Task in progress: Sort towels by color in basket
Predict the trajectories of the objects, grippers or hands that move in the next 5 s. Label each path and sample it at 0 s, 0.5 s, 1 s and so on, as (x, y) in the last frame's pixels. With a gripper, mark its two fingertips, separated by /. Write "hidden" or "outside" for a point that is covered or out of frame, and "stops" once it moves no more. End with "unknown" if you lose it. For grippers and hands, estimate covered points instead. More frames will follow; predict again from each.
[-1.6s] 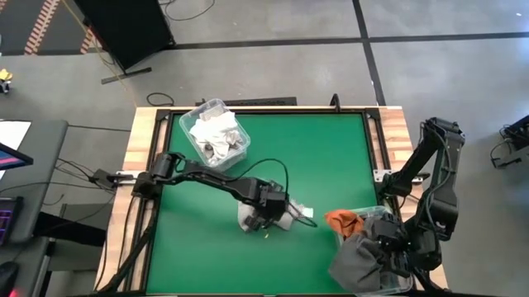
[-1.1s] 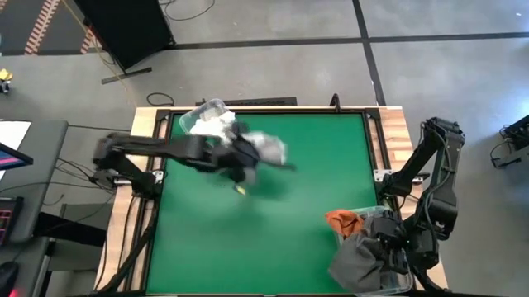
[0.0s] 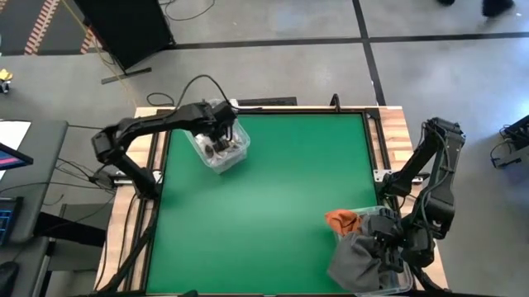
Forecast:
light grey towel: (219, 126) (218, 131) (216, 136) stops
robot's left gripper: (218, 130)/(218, 132) (218, 140)/(219, 141) (213, 135)/(218, 143) (210, 122)/(215, 132) (213, 129)/(217, 140) (225, 149)/(228, 161) (232, 164)/(233, 177) (233, 168)/(234, 181) (232, 166)/(234, 179) (225, 153)/(227, 166) (195, 141)/(198, 154)
robot's right gripper: (371, 256)/(371, 241) (371, 255)/(371, 240) (371, 255)/(371, 240) (373, 245)/(372, 229) (368, 240)/(365, 223) (357, 256)/(356, 239) (365, 258)/(368, 242) (365, 257)/(369, 242) (367, 252)/(371, 236) (364, 234)/(363, 216) (371, 204)/(370, 185)

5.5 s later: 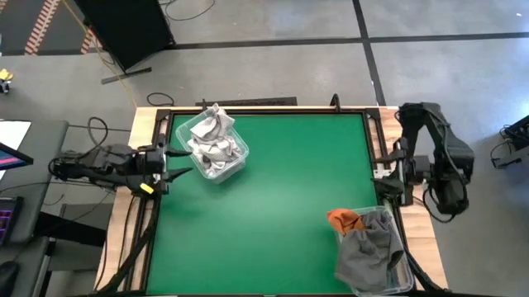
robot's left gripper: (193, 155)/(194, 168) (194, 156)/(194, 169) (194, 156)/(195, 169) (194, 156)/(195, 169) (194, 157)/(195, 170) (200, 161)/(201, 173) (206, 165)/(207, 178) (209, 166)/(210, 178) stops
robot's right gripper: (372, 180)/(370, 162) (372, 181)/(368, 165) (365, 207)/(362, 191) (339, 233)/(339, 217) (326, 233)/(320, 214) (335, 199)/(331, 181) (345, 183)/(343, 166) (344, 176)/(343, 161) (333, 166)/(335, 154) stops

